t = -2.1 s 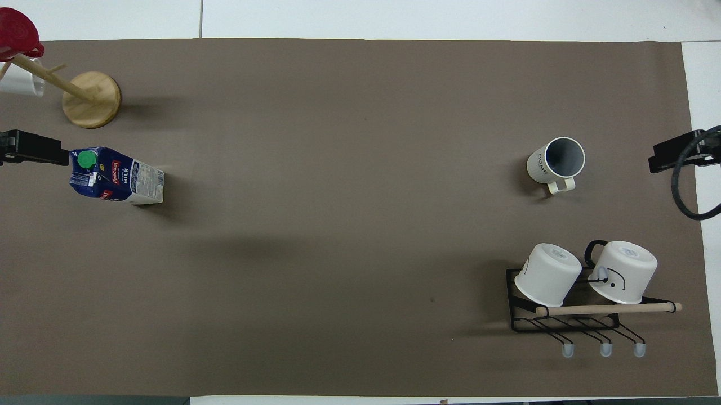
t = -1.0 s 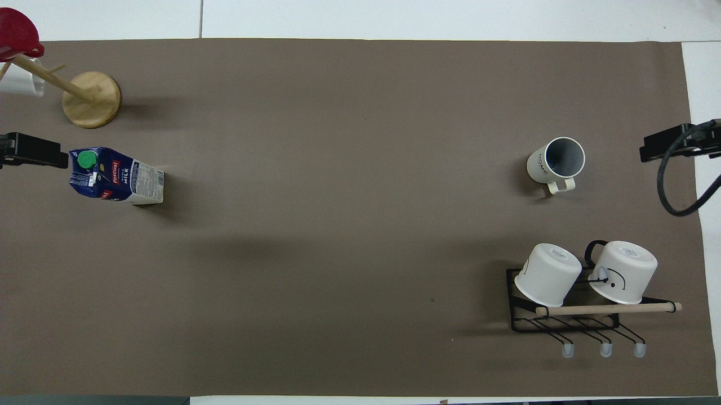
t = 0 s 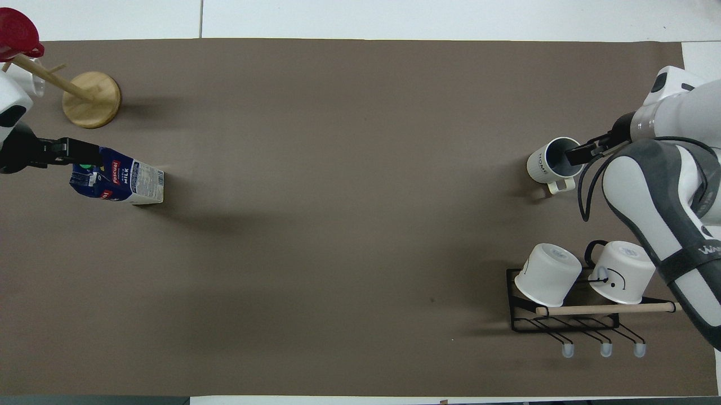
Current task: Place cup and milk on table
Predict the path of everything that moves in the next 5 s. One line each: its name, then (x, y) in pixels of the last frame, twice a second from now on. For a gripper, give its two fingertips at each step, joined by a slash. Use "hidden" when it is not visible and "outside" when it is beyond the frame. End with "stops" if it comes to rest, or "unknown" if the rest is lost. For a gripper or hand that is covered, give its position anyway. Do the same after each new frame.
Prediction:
blue and white milk carton: (116, 177) (116, 177) (116, 177) (117, 175) (101, 169) (93, 169) (91, 171) (126, 164) (240, 172) (319, 179) hidden
white mug with grey interior: (555, 163) (555, 163) (553, 164) (547, 155) (465, 152) (417, 166) (395, 180) (399, 186) stops
robot's left gripper: (96, 159)/(44, 161) (110, 161)/(62, 164) (115, 165)/(70, 168) (105, 165)/(84, 166) (85, 157)/(63, 159) (76, 161)/(54, 162) (76, 161)/(54, 163) (114, 154)/(91, 155) (237, 162)/(216, 166) (321, 171)/(301, 176) (343, 170)/(323, 175)
robot's right gripper: (611, 135)/(570, 154) (599, 142)/(561, 161) (572, 153)/(557, 159) (569, 146)/(567, 147) (486, 147)/(484, 147) (430, 161)/(428, 161) (414, 175)/(412, 175) (418, 179)/(414, 180) (460, 161)/(421, 162) (560, 146)/(506, 144) (641, 167)/(583, 164)

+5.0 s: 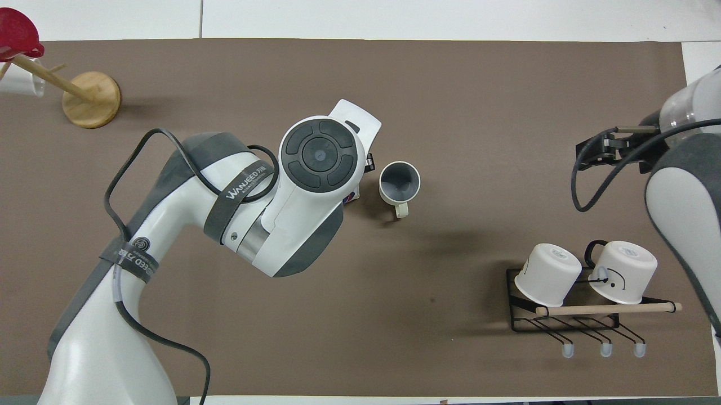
robot's left gripper: (343, 170)/(323, 174) (354, 176)/(334, 181) (360, 177)/(340, 181) (361, 177)/(339, 181) (374, 168)/(326, 178) (308, 144)/(255, 157) (173, 143)/(118, 151) (64, 141)/(3, 149) (64, 149)/(3, 154) (63, 154)/(3, 159) (59, 169)/outside
robot's right gripper: (636, 166)/(578, 163) (705, 174)/(640, 170) (712, 163)/(643, 163) (710, 164)/(642, 168) stops

